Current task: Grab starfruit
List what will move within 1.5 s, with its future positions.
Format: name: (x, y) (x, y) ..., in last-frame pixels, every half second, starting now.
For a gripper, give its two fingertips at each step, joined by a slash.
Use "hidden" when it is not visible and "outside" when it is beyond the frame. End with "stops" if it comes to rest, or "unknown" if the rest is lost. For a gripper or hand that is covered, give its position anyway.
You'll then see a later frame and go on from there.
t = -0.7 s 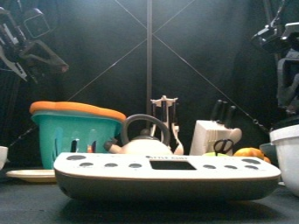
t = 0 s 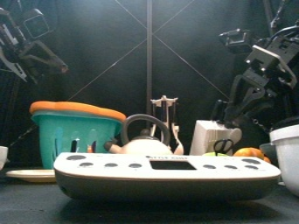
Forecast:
right gripper: (226, 125)/(229, 126) (216, 155)/(223, 155) (213, 162)/(217, 162) (215, 173)/(213, 169)

